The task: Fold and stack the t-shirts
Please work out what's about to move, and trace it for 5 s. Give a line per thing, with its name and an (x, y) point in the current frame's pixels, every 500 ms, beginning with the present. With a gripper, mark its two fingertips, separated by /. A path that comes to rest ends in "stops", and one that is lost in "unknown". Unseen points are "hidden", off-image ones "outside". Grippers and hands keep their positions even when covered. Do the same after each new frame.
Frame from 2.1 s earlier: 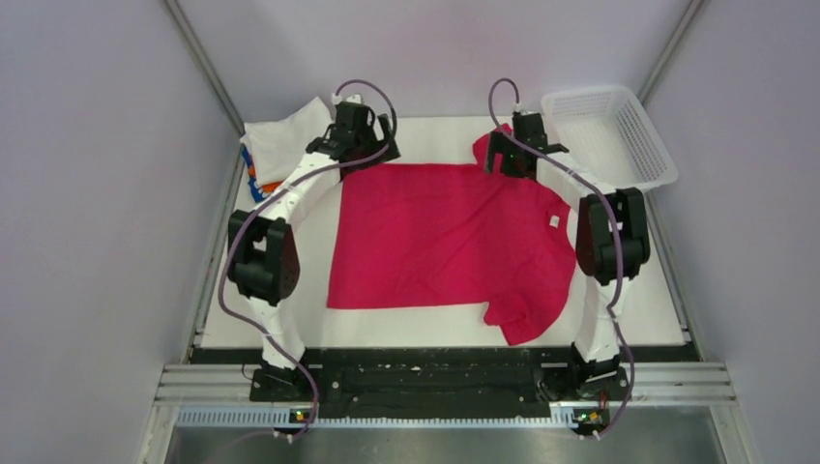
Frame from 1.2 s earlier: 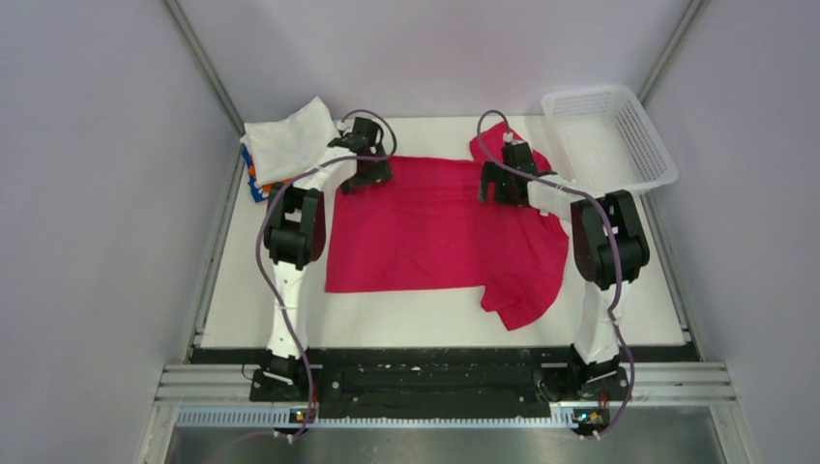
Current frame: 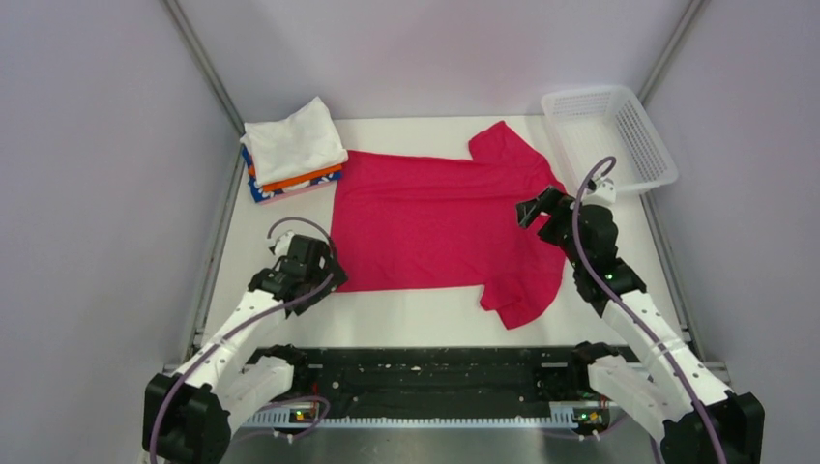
robot's left gripper: (312, 299)/(342, 277) (317, 309)/(337, 290) (323, 292)/(334, 280) (330, 279)/(330, 279) (327, 276)/(327, 276) (330, 271)/(330, 271) (330, 271)/(330, 271) (329, 272)/(329, 272) (324, 280)/(324, 280) (322, 297)/(322, 297) (327, 271)/(327, 271)
robot's right gripper: (520, 203)/(550, 216) (518, 206)/(548, 221) (518, 206)/(548, 220) (517, 209)/(547, 223) (494, 236)/(529, 242) (485, 315)/(512, 310) (488, 322)/(510, 318) (507, 325)/(509, 324) (526, 339)/(526, 339) (523, 343)/(523, 343) (511, 285)/(511, 285)

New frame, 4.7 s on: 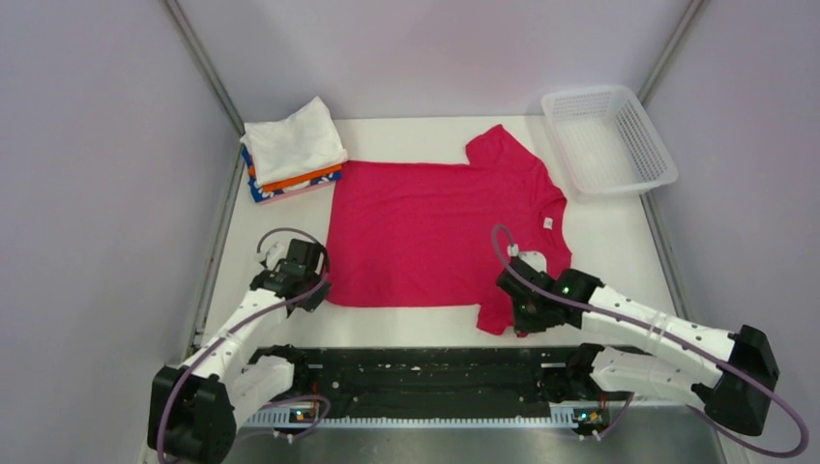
red t-shirt: (455, 233) (452, 222) (451, 213) (449, 210) (448, 210) (446, 209) (441, 210) (440, 210) (441, 210) (443, 227) (443, 250)
robot's left gripper: (323, 294)/(323, 294) (328, 257)/(328, 257) (321, 236)/(321, 236) (317, 226)/(327, 215) (316, 221)/(340, 198) (341, 231)/(364, 209) (323, 229)/(345, 205) (319, 225)/(342, 202) (334, 233)/(356, 210) (334, 250)/(357, 228) (327, 298)/(353, 275)
robot's right gripper: (519, 326)/(519, 326) (514, 256)/(514, 256) (521, 215)/(521, 215) (515, 184)/(515, 184) (495, 183)/(528, 172) (492, 225)/(525, 226) (522, 227)/(556, 233) (488, 216)/(522, 218) (498, 242)/(530, 250) (508, 256)/(539, 268) (509, 297)/(542, 310)

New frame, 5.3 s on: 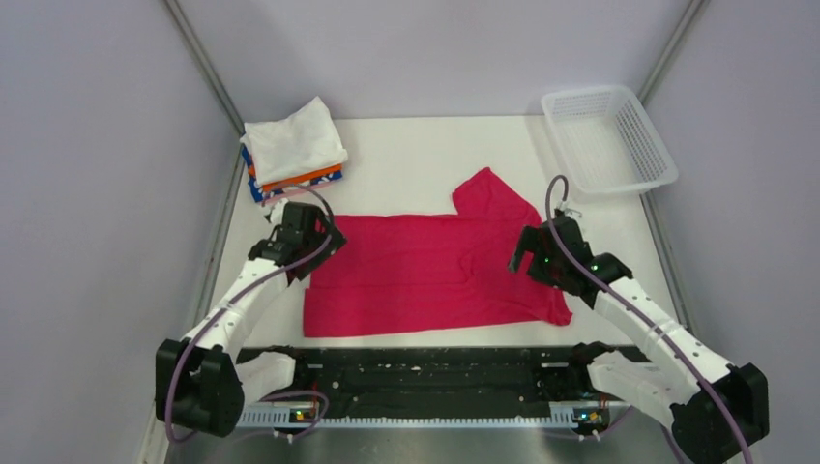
red t-shirt: (442, 265) (442, 265) (442, 265) (442, 265) (442, 265) (442, 266) (442, 267) (442, 268) (441, 277) (439, 286) (438, 288)
robot's left gripper: (313, 264)/(340, 240) (300, 214)/(320, 197) (309, 218)/(322, 208) (320, 217)/(320, 217) (321, 220)/(321, 220) (320, 222)/(320, 222) (320, 223)/(320, 223) (318, 226)/(318, 226) (314, 240)/(314, 240) (312, 267)/(312, 267) (297, 301)/(318, 279)
robot's right gripper: (511, 263)/(545, 276) (497, 207)/(532, 218) (505, 202)/(538, 213) (502, 187)/(535, 197) (479, 155)/(506, 160) (465, 174)/(485, 173) (484, 179)/(484, 179) (496, 178)/(496, 178) (510, 199)/(510, 199) (525, 231)/(525, 231) (518, 279)/(551, 289)

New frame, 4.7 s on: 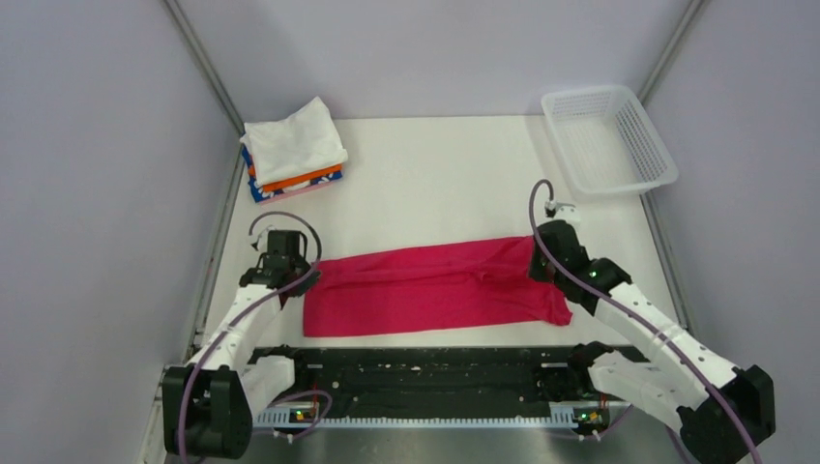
red t-shirt: (438, 288) (438, 288) (437, 285) (433, 275) (436, 249) (437, 232) (439, 223) stops
robot's left gripper: (311, 279)/(313, 277) (297, 288)/(322, 262) (329, 285)/(355, 265) (322, 290)/(348, 269) (353, 305)/(379, 288) (390, 304)/(418, 292) (414, 306)/(445, 298) (403, 298)/(438, 294) (355, 295)/(387, 284) (370, 295)/(387, 289) (380, 293)/(380, 293)
robot's right gripper: (531, 263)/(537, 264) (511, 266)/(545, 277) (487, 278)/(519, 287) (491, 247)/(520, 262) (472, 191)/(501, 200) (452, 158)/(478, 165) (442, 144)/(466, 150) (449, 145)/(475, 147) (459, 155)/(492, 154) (464, 254)/(493, 255) (439, 309)/(461, 299)

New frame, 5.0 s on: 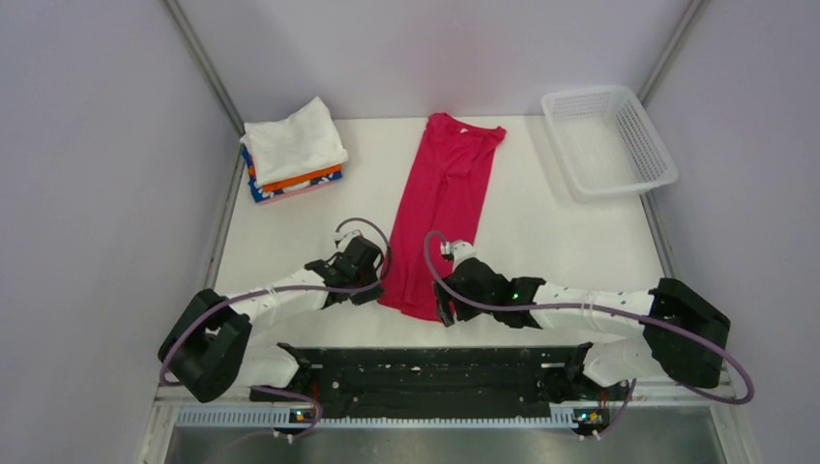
red t-shirt: (441, 219) (439, 222) (437, 224) (436, 234) (438, 234) (442, 213) (442, 203) stops
robot's left gripper: (380, 293)/(380, 293) (376, 297)/(376, 297) (375, 298)/(375, 298) (366, 309)/(366, 309) (377, 287)/(377, 287) (391, 226)/(391, 226) (404, 191)/(404, 191) (395, 187)/(418, 181) (370, 206)/(401, 197) (348, 230)/(380, 218) (353, 234)/(384, 221)
robot's right gripper: (438, 311)/(460, 300) (434, 319)/(448, 310) (440, 322)/(445, 318) (437, 342)/(437, 342) (438, 322)/(438, 322) (455, 260)/(455, 260) (468, 228)/(468, 228) (466, 216)/(483, 213) (441, 217)/(469, 209) (409, 228)/(434, 217) (442, 184)/(471, 178)

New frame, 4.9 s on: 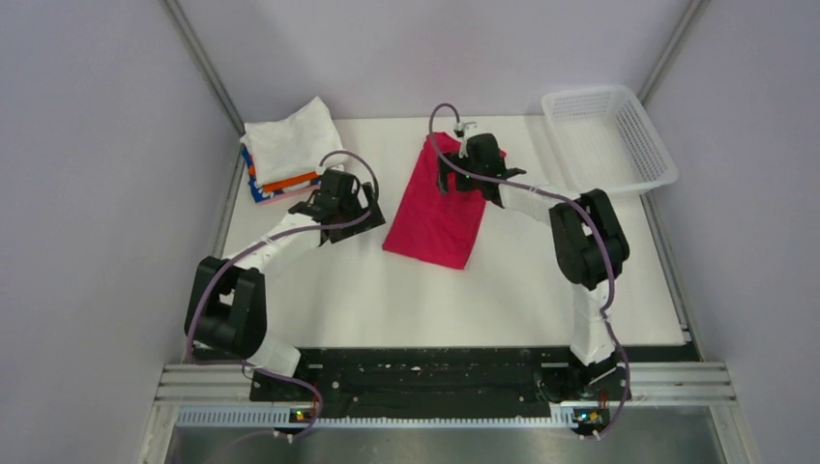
red t-shirt: (443, 200) (443, 200) (444, 200) (445, 200) (443, 206) (432, 230) (411, 258) (405, 268) (416, 261) (422, 252) (422, 250)
robot's left gripper: (351, 232)/(382, 220) (375, 244)/(393, 235) (390, 244)/(392, 243) (388, 244)/(388, 244) (383, 244)/(383, 244) (364, 246)/(364, 246) (336, 258)/(336, 258) (349, 247)/(349, 247) (390, 209)/(390, 209) (394, 201)/(414, 191) (384, 209)/(413, 203)
robot's right gripper: (437, 184)/(466, 178) (430, 240)/(457, 223) (439, 275)/(457, 247) (450, 267)/(455, 257) (446, 267)/(446, 267) (418, 288)/(418, 288) (385, 322)/(385, 322) (412, 293)/(412, 293) (461, 252)/(461, 252) (464, 250)/(486, 247) (452, 232)/(480, 230)

